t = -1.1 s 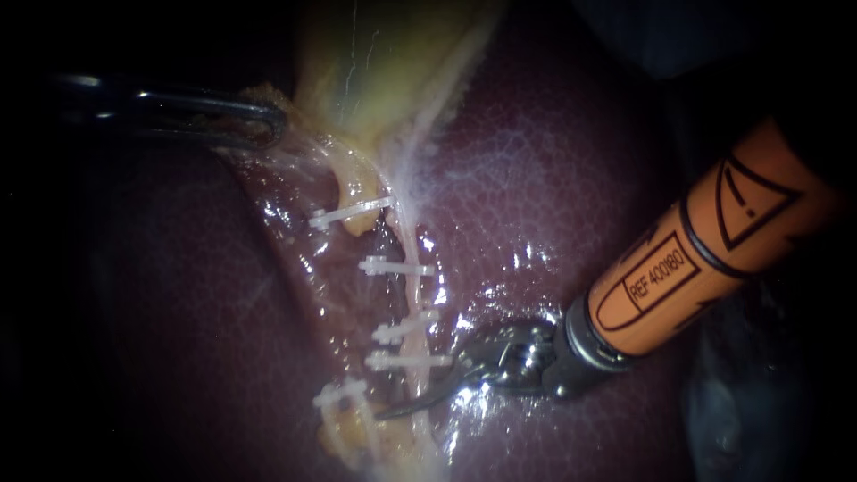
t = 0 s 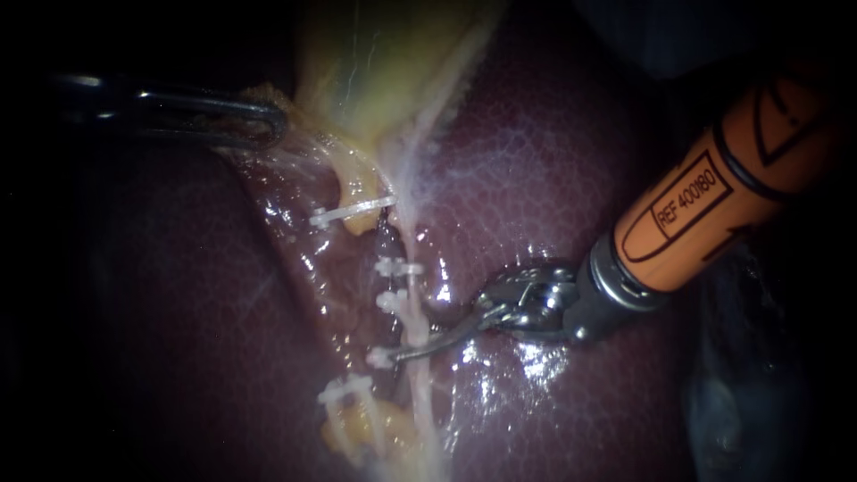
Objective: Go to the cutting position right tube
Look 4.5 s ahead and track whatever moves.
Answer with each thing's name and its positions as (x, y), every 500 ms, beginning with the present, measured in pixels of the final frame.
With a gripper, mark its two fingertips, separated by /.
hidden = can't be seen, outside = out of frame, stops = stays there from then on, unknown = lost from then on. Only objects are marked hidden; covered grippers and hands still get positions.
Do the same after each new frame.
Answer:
thin pale pink tube: (416, 316) (421, 311) (430, 311) (414, 315) (414, 315) (412, 316) (403, 317) (395, 319) stops
white surgical clip: (398, 268) (403, 258) (410, 263) (394, 269) (394, 268) (393, 266) (381, 262) (373, 273) (371, 274) (371, 266)
white surgical clip: (395, 303) (403, 283) (418, 298) (409, 320) (411, 322) (408, 324) (390, 324) (381, 331) (373, 328) (375, 320)
white surgical clip: (394, 355) (400, 350) (413, 354) (406, 358) (405, 359) (403, 360) (397, 363) (389, 370) (386, 369) (391, 363)
right gripper: (387, 357)/(391, 353) (402, 341)/(406, 337) (421, 344)/(425, 339) (426, 343)/(429, 337) (404, 336)/(406, 330) (381, 327)/(377, 314) (352, 317)/(334, 280) (333, 343)/(312, 302) (328, 351)/(288, 303) (327, 343)/(284, 292)

